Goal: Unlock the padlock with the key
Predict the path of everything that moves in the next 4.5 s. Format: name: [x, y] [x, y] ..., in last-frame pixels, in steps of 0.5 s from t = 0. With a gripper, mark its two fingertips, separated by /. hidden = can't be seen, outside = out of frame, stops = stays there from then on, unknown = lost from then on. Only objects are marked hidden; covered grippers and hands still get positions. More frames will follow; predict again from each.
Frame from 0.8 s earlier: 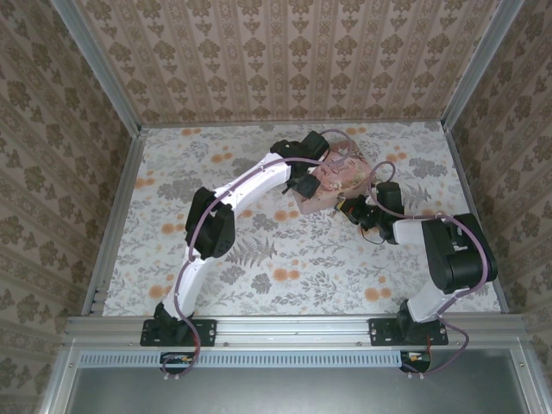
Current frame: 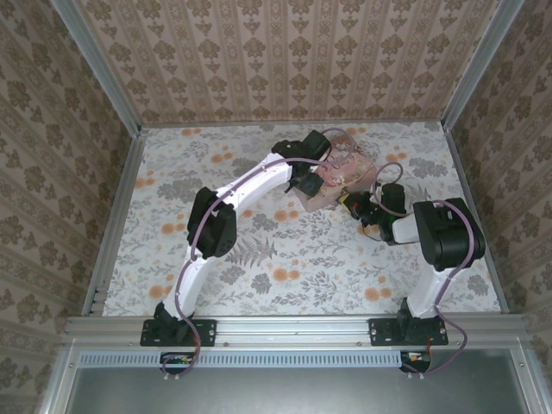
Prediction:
pink illustrated box: [331, 174] [330, 172] [329, 166] [327, 166] [320, 174] stops
small blue padlock: [342, 200] [345, 195] [347, 185] [363, 173] [340, 205] [308, 247] [312, 251] stops
small metal key: [336, 206] [340, 200] [342, 191] [357, 179] [336, 213] [303, 256] [308, 260] stops
robot's left gripper: [292, 179]/[309, 190] [294, 178]/[310, 188] [298, 175]/[314, 185] [297, 175]/[314, 185] [283, 179]/[305, 191] [260, 180]/[289, 190] [219, 187]/[251, 189] [157, 192]/[190, 182] [148, 198]/[181, 192] [158, 207]/[188, 203]
robot's right gripper: [343, 200]/[343, 200] [346, 195]/[347, 196] [347, 186]/[347, 186] [363, 175]/[363, 175] [341, 208]/[341, 209] [309, 247]/[309, 247] [316, 239]/[331, 248] [369, 177]/[396, 190] [382, 192]/[414, 198] [378, 196]/[408, 200]

